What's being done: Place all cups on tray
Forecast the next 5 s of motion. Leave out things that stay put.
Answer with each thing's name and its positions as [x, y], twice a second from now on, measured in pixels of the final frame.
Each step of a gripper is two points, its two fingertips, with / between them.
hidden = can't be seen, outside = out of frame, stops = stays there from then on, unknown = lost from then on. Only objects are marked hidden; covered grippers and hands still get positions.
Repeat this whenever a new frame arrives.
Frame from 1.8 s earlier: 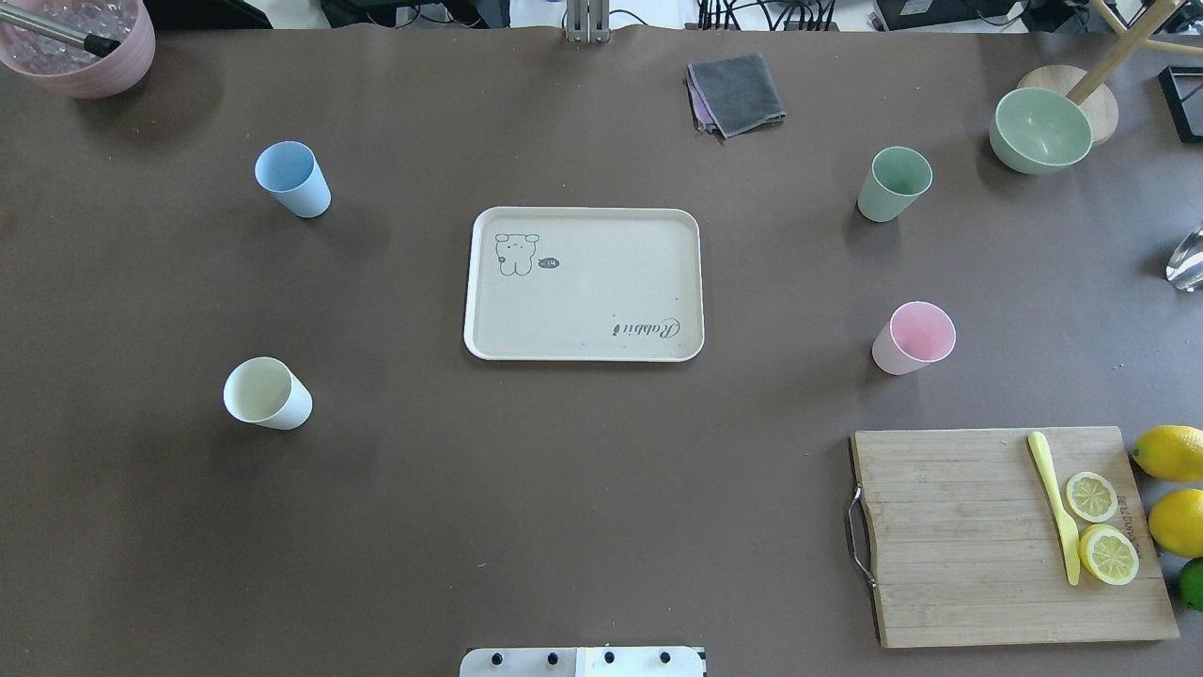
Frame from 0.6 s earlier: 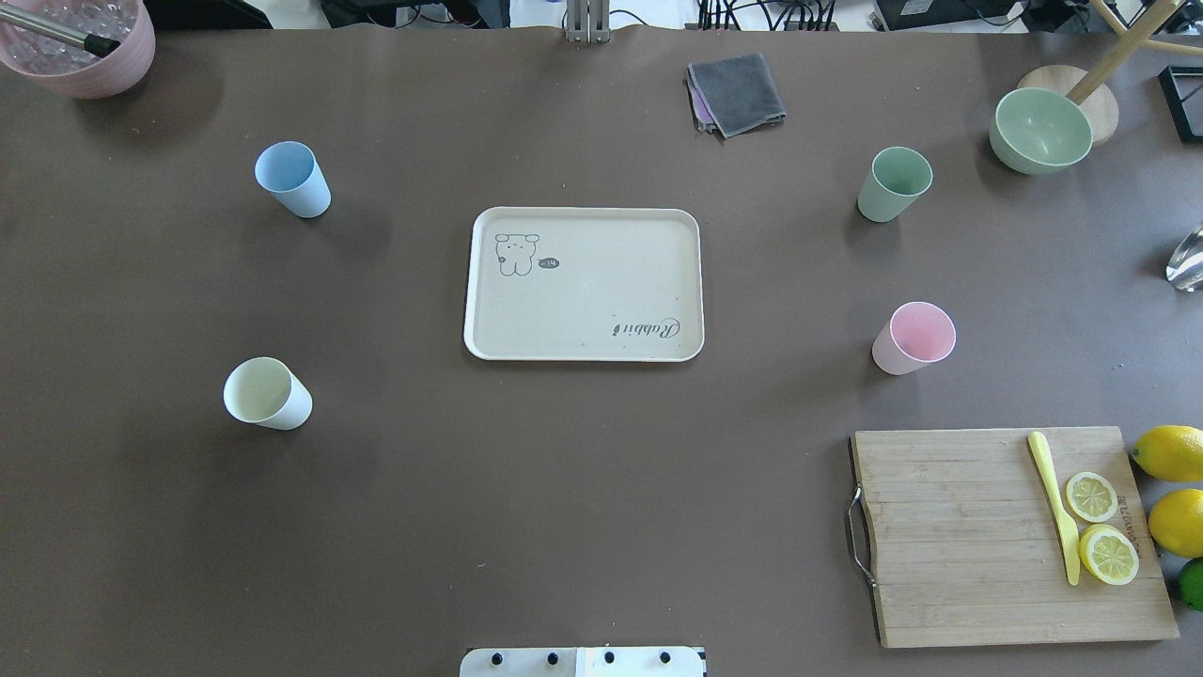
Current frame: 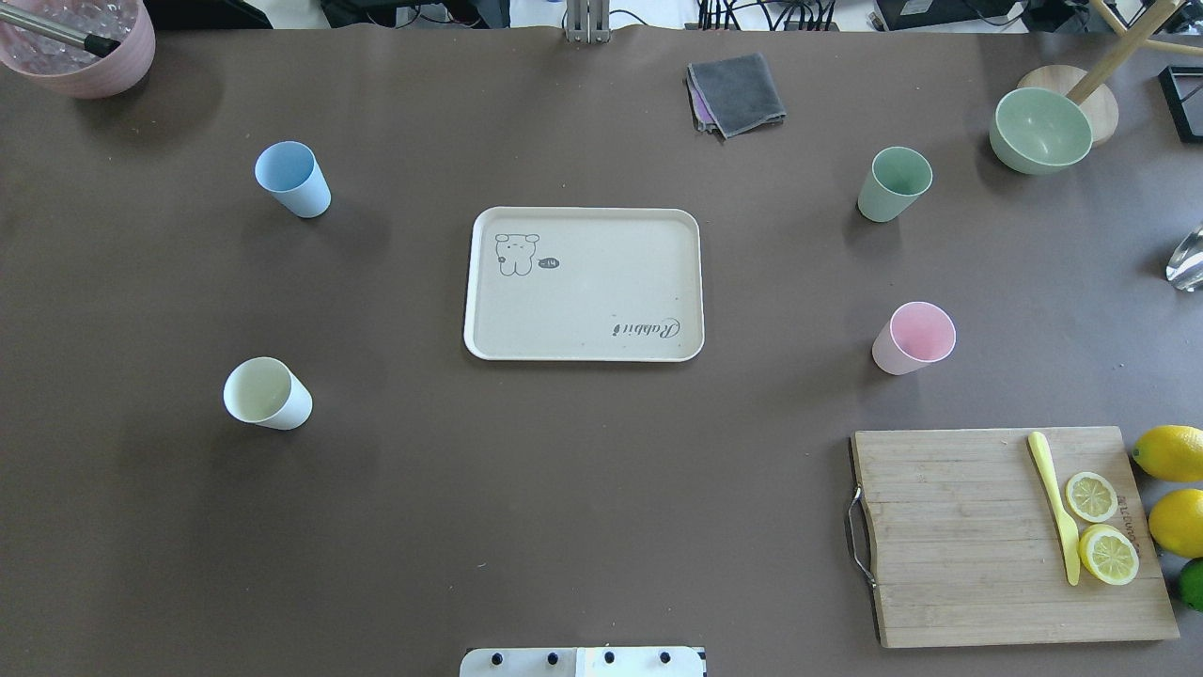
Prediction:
pink cup: [914, 338] [914, 338] [914, 338] [914, 338] [914, 338] [914, 338] [908, 338] [849, 310] [778, 288] [720, 292] [675, 296]
cream cup: [267, 393] [267, 393] [267, 393] [267, 393] [267, 393] [267, 393] [267, 393] [267, 393] [271, 393] [278, 394] [310, 379]
robot's left gripper: outside outside outside [2, 215]/[69, 218] [81, 213]/[150, 211] [99, 216]/[168, 212] [105, 234]/[175, 228] [152, 312]/[225, 309] [181, 365]/[250, 367] [207, 384]/[254, 386] [272, 388]/[274, 388]
robot's right gripper: outside outside outside [1095, 301]/[1147, 299] [957, 316]/[1014, 317] [926, 335]/[975, 334] [929, 341]/[938, 341] [881, 316]/[883, 316] [786, 277]/[788, 277] [716, 289]/[718, 289] [696, 296]/[701, 296]

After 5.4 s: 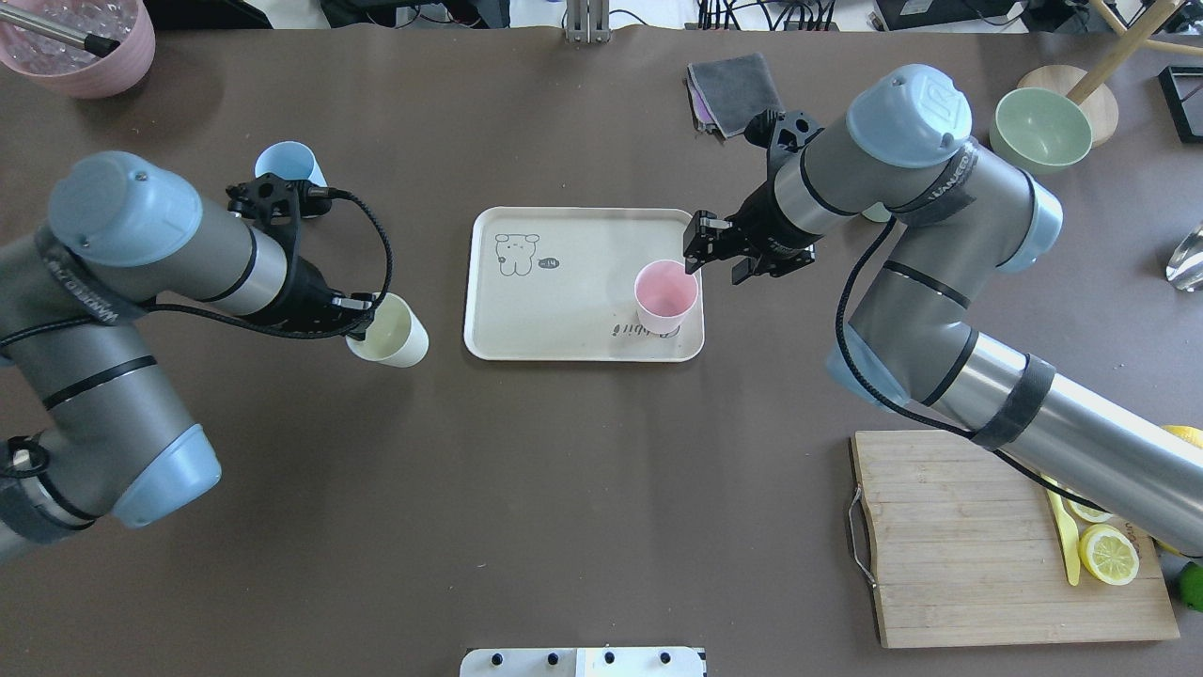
cream cup: [387, 331] [477, 281] [516, 263] [529, 261] stops
green cup: [895, 182] hidden [895, 182] [895, 182] [896, 183] [882, 188] [781, 187] [698, 202] [671, 228] stops
blue cup: [293, 179] hidden hidden hidden hidden [293, 179] [293, 179] [293, 179] [302, 176] [339, 179] [410, 193]
robot's left gripper: [360, 330]/[362, 330] [453, 281]/[454, 281] [488, 266]/[490, 265] [488, 252]/[522, 247] [418, 199]/[486, 193] [225, 149]/[292, 159] [177, 153]/[243, 162] [206, 150]/[269, 155] [256, 176]/[291, 179] [331, 160]/[333, 161] [463, 188]/[464, 188]
robot's right gripper: [692, 265]/[734, 275] [809, 206]/[872, 217] [902, 186]/[964, 190] [910, 174]/[966, 181] [913, 191]/[945, 196] [904, 193]/[907, 194] [793, 182]/[797, 183] [710, 219]/[713, 220] [685, 228]/[706, 234] [715, 174]/[777, 196] [775, 167]/[838, 184]

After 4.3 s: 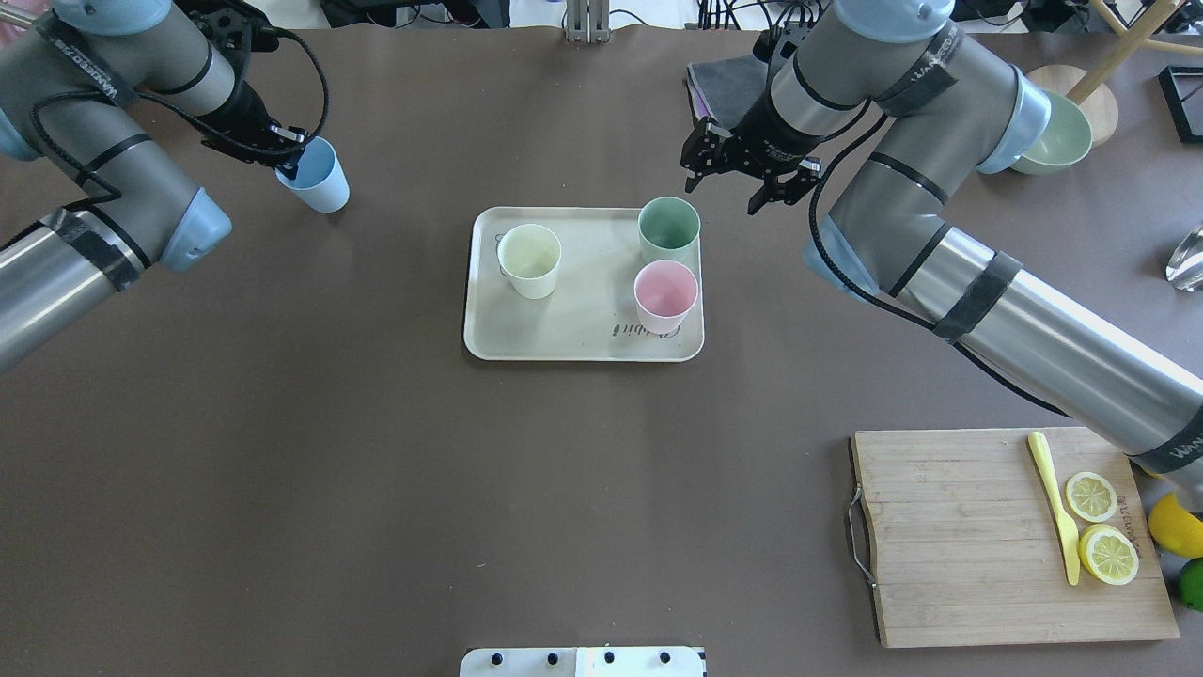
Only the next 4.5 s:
blue cup: [312, 173] [382, 187] [453, 201] [508, 212] stops
robot's left gripper: [288, 173]/[295, 174] [422, 172]/[424, 172] [484, 199]/[486, 199] [452, 187]/[495, 182] [310, 160]/[382, 154] [28, 147]/[109, 165] outside outside outside outside
robot's right gripper: [693, 192]/[743, 210] [757, 167]/[820, 186] [792, 165]/[854, 182] [802, 160]/[864, 179] [878, 134]/[939, 153] [1081, 141]/[1143, 148] outside outside outside outside

